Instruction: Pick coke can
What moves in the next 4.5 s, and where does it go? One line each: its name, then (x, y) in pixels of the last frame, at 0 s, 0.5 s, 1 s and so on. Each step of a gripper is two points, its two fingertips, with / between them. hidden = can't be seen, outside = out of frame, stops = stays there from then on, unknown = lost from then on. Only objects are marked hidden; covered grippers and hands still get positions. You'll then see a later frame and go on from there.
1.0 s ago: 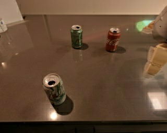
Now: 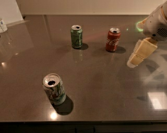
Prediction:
red coke can: (113, 40) (113, 40) (113, 40) (113, 40) (113, 40) (113, 38) (113, 36) (112, 33) (111, 27) (112, 25)
robot gripper: (130, 65)/(138, 25) (118, 57)/(131, 26) (112, 52)/(127, 27) (109, 48)/(124, 27) (106, 44)/(121, 26) (107, 40)/(118, 26) (108, 36)/(115, 26) (108, 31)/(112, 24) (106, 25)/(111, 18) (108, 22)/(112, 15)

